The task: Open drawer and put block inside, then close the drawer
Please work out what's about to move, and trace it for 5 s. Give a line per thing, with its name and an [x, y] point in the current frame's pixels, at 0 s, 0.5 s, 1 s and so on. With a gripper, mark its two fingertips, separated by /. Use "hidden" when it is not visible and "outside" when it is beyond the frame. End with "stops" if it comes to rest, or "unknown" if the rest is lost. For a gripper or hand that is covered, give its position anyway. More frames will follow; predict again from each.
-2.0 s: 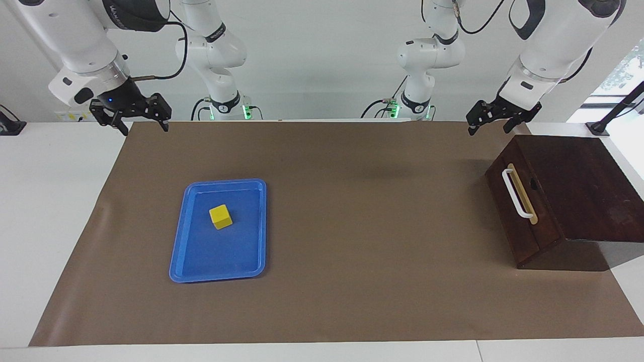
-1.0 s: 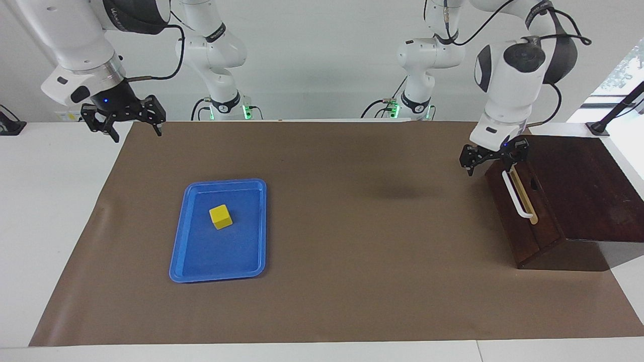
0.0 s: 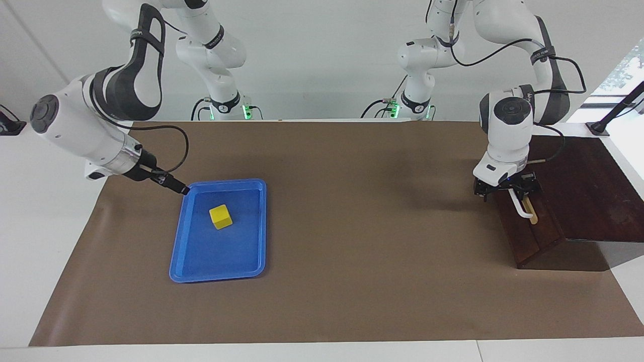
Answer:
wooden drawer with white handle: [557, 195] [536, 195] [515, 195] [507, 195] stops
robot's left gripper: [487, 199]/[521, 197] [466, 203]/[498, 201] [440, 202]/[471, 201] [431, 202]/[461, 200] [429, 193]/[460, 189] [425, 162]/[451, 150] [381, 145]/[395, 124] [398, 173]/[396, 149] [398, 185]/[394, 159] [403, 187]/[397, 161] [402, 193]/[395, 168]
robot's right gripper: [166, 179]/[187, 191] [184, 197]/[198, 215] [197, 210]/[208, 230] [205, 217]/[214, 240] [209, 217]/[217, 240] [211, 214]/[220, 237] [212, 211]/[220, 235] [203, 209]/[207, 234] [205, 202]/[206, 227] [220, 209]/[220, 233] [221, 206]/[221, 230]

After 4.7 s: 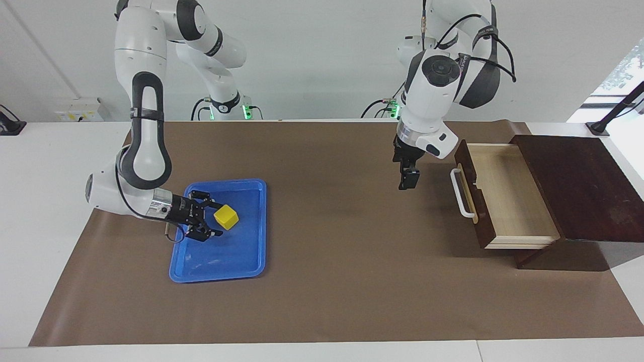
robot's right gripper: [221, 209]/[221, 233] [221, 205]/[222, 229] [215, 204]/[213, 229] [217, 201]/[211, 227] [225, 198]/[219, 223] [227, 197]/[220, 220] [226, 200]/[216, 222] [229, 201]/[218, 223] [235, 203]/[224, 225] [233, 204]/[222, 225] [234, 209]/[227, 222]

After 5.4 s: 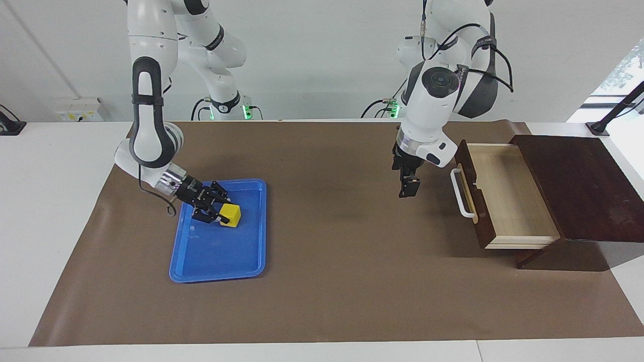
yellow block: [229, 215] [245, 215] [276, 212] [312, 203] [340, 193] [342, 193] [342, 193] [342, 193] [342, 192] [341, 191] [370, 187]
robot's left gripper: [403, 196]/[396, 171] [403, 196]/[396, 171] [402, 197]/[395, 172] [392, 199]/[385, 175] [373, 201]/[365, 177] [368, 205]/[358, 182] [354, 204]/[346, 181] [350, 204]/[343, 185] [349, 204]/[344, 190] [346, 203]/[342, 189] [361, 201]/[356, 187]
robot's right gripper: [236, 209]/[231, 221] [250, 211]/[246, 224] [288, 205]/[287, 220] [330, 189]/[333, 203] [341, 185]/[344, 200] [343, 186]/[345, 201] [344, 186]/[346, 201] [344, 185]/[346, 200] [343, 185]/[346, 200] [340, 182]/[344, 203] [336, 180]/[340, 206]

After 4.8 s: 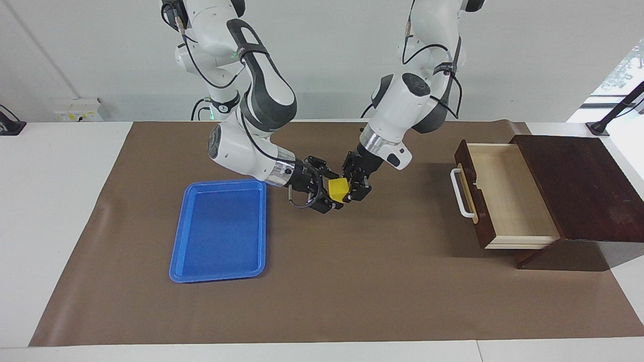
yellow block: [339, 190] [415, 182] [476, 175] [502, 183] [505, 193] [505, 194] [505, 194] [514, 193] hidden hidden hidden
wooden drawer with white handle: [506, 195] [506, 195] [506, 195] [506, 195] [506, 195] [506, 195] [506, 195] [516, 194] [556, 195] stops
robot's left gripper: [346, 202]/[342, 188] [425, 192]/[416, 177] [511, 182]/[500, 168] [508, 189]/[499, 175] [514, 192]/[501, 169] [471, 192]/[470, 168] [471, 199]/[468, 175] [514, 199]/[504, 175] [528, 196]/[519, 173] [492, 185]/[492, 161] [474, 150]/[499, 137]
robot's right gripper: [337, 179]/[341, 206] [320, 184]/[324, 211] [267, 184]/[274, 208] [212, 179]/[232, 192] [164, 163]/[196, 164] [136, 132]/[172, 130] [130, 137]/[167, 134] [130, 146]/[166, 143] stops

